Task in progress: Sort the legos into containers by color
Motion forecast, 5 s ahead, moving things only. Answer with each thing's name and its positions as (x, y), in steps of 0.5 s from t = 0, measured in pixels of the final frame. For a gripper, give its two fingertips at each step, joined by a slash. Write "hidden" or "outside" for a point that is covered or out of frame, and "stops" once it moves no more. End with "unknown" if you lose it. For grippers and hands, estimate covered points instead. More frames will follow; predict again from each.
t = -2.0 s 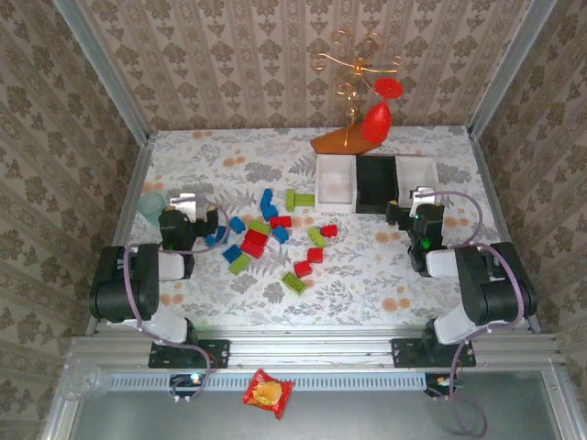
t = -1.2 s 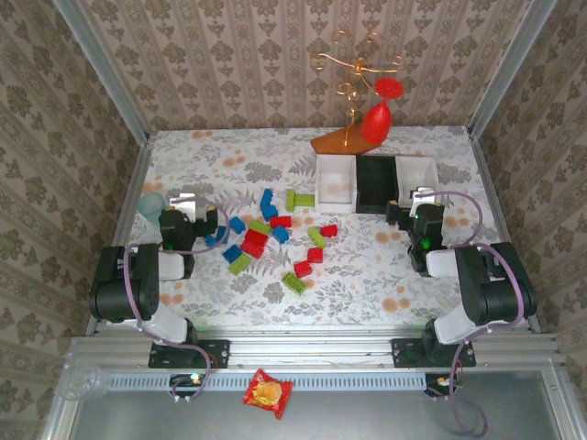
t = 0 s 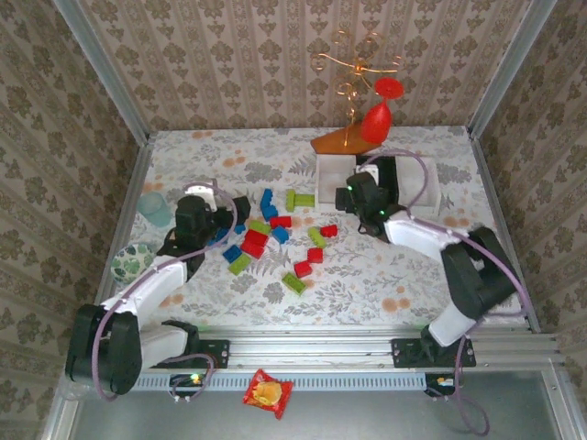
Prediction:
robot's left gripper: (214, 201)/(243, 198) (222, 208)/(252, 206) (223, 209)/(253, 207) (229, 211)/(259, 210) (235, 217)/(265, 218) (236, 216)/(266, 218) (236, 217)/(265, 218) (236, 217)/(266, 218) (237, 218)/(267, 219) (237, 215)/(268, 216) (237, 221)/(267, 224)
robot's right gripper: (346, 192)/(374, 193) (351, 189)/(366, 189) (350, 193)/(359, 192) (348, 195)/(373, 192) (326, 232)/(349, 225) (323, 229)/(345, 223) (322, 226)/(340, 222) (330, 228)/(345, 227) (333, 226)/(345, 224) (324, 174)/(339, 173) (311, 223)/(334, 216)

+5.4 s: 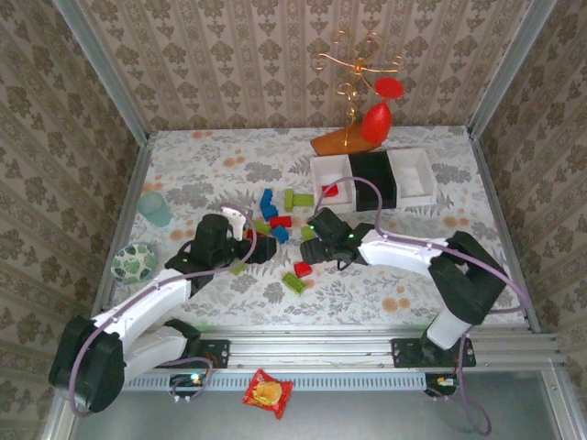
small red lego brick: (303, 269) (304, 268) (305, 268) (305, 268) (305, 268) hidden hidden hidden hidden hidden (344, 192)
robot's left gripper: (247, 234)/(274, 240) (254, 241)/(279, 249) (255, 237)/(279, 244) (255, 238)/(280, 244) (241, 237)/(268, 240) (233, 249)/(259, 248) (233, 251)/(258, 250) (233, 250)/(259, 249) (249, 243)/(273, 245) (236, 246)/(263, 246) (218, 245)/(244, 240)
robot's right gripper: (309, 252)/(333, 244) (314, 253)/(331, 249) (329, 225)/(343, 224) (323, 171)/(341, 171) (301, 221)/(325, 213) (295, 268)/(318, 257) (304, 266)/(322, 259) (310, 257)/(323, 251) (325, 183)/(341, 182) (307, 206)/(330, 199) (274, 227)/(292, 218)

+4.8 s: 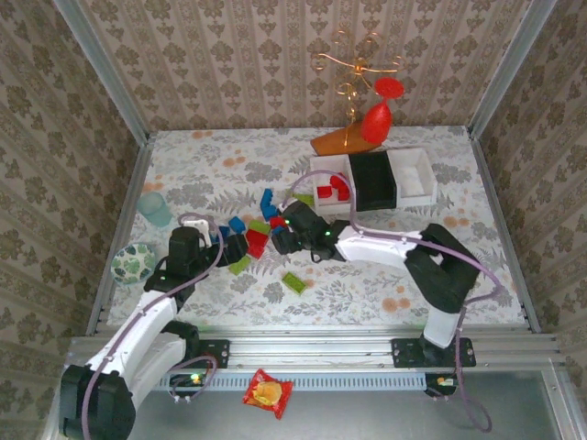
long red lego brick: (281, 222) hidden hidden hidden (290, 219) hidden (327, 167) (326, 174) (325, 182) stops
robot's left gripper: (216, 245)/(243, 239) (217, 244)/(243, 239) (217, 245)/(244, 240) (218, 244)/(244, 238) (219, 243)/(244, 238) (219, 243)/(244, 237) (233, 241)/(258, 239) (248, 233)/(273, 235) (236, 236)/(262, 235) (228, 238)/(254, 235) (228, 238)/(254, 236)
robot's right gripper: (280, 237)/(299, 227) (273, 221)/(293, 211) (278, 216)/(295, 207) (287, 216)/(303, 209) (284, 215)/(296, 208) (288, 218)/(295, 215) (323, 171)/(330, 169) (324, 167)/(336, 165) (310, 210)/(330, 201) (298, 241)/(319, 231) (300, 240)/(315, 234)

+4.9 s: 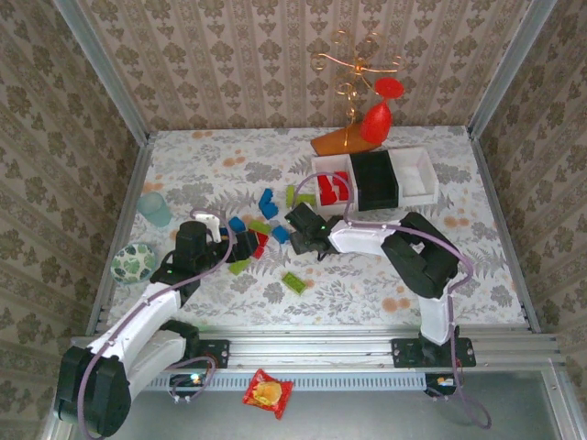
green lego brick: (293, 283) (293, 283) (293, 283) (293, 283) (293, 283) (293, 283) (315, 252) hidden hidden hidden (367, 188)
robot's left gripper: (228, 238)/(254, 236) (241, 235)/(266, 236) (281, 225)/(305, 232) (277, 229)/(301, 235) (239, 250)/(263, 250) (229, 260)/(254, 255) (232, 251)/(256, 248) (260, 243)/(284, 246) (248, 235)/(273, 235) (271, 200)/(293, 204) (278, 196)/(291, 199)
robot's right gripper: (299, 241)/(316, 233) (321, 233)/(331, 230) (375, 174)/(385, 175) (364, 173)/(383, 174) (296, 268)/(317, 253) (289, 288)/(303, 275) (315, 250)/(325, 245) (370, 176)/(382, 177) (323, 186)/(345, 182) (338, 201)/(362, 197) (359, 202)/(384, 200)

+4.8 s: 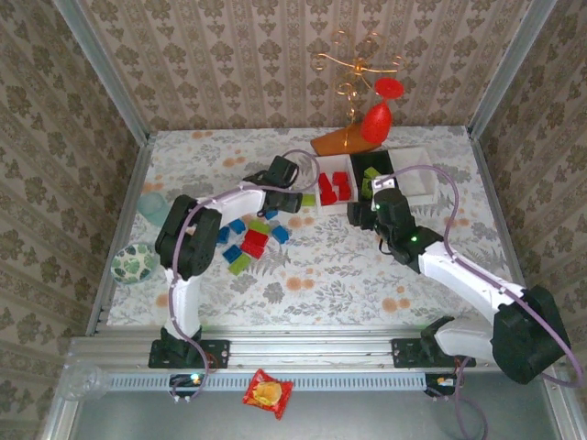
green lego brick: hidden hidden hidden (346, 163) (370, 163) (370, 170) stops
robot's left gripper: (279, 198)/(294, 202) (278, 194)/(287, 196) (282, 193)/(289, 194) (342, 168)/(349, 171) (362, 164)/(375, 171) (327, 178)/(344, 187) (247, 219)/(268, 222) (277, 192)/(297, 204) (289, 194)/(306, 211) (296, 192)/(308, 204) (294, 200)/(301, 205)
robot's right gripper: (354, 203)/(378, 201) (358, 203)/(382, 201) (361, 205)/(387, 204) (389, 205)/(419, 211) (390, 205)/(421, 211) (371, 214)/(402, 215) (308, 228)/(336, 216) (347, 212)/(376, 209) (349, 214)/(378, 212) (348, 218)/(376, 215) (348, 219)/(376, 217)

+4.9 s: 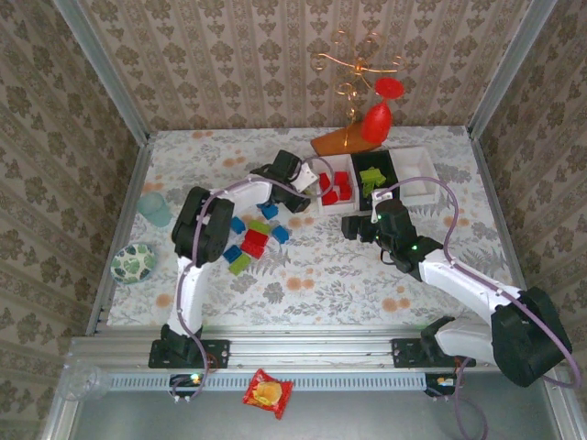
green lego brick: (303, 196) (341, 181) (371, 177) (382, 186) (382, 188) (382, 188) hidden hidden (382, 188) stops
small blue lego brick: (280, 235) (280, 235) (280, 235) (280, 235) (280, 235) (280, 235) (324, 208) (359, 186) hidden hidden (417, 185)
robot's left gripper: (298, 197)/(305, 203) (313, 182)/(320, 187) (371, 174)/(378, 181) (358, 176)/(372, 188) (251, 196)/(272, 199) (220, 213)/(242, 213) (225, 220)/(246, 220) (251, 218)/(271, 220) (254, 216)/(274, 219) (239, 213)/(261, 215) (216, 218)/(241, 216)
robot's right gripper: (348, 219)/(376, 216) (358, 217)/(388, 217) (385, 214)/(417, 219) (379, 223)/(410, 226) (307, 245)/(333, 233) (276, 247)/(293, 234) (280, 235)/(287, 229) (383, 177)/(392, 178) (401, 162)/(411, 167) (364, 170)/(386, 173) (269, 217)/(291, 205)

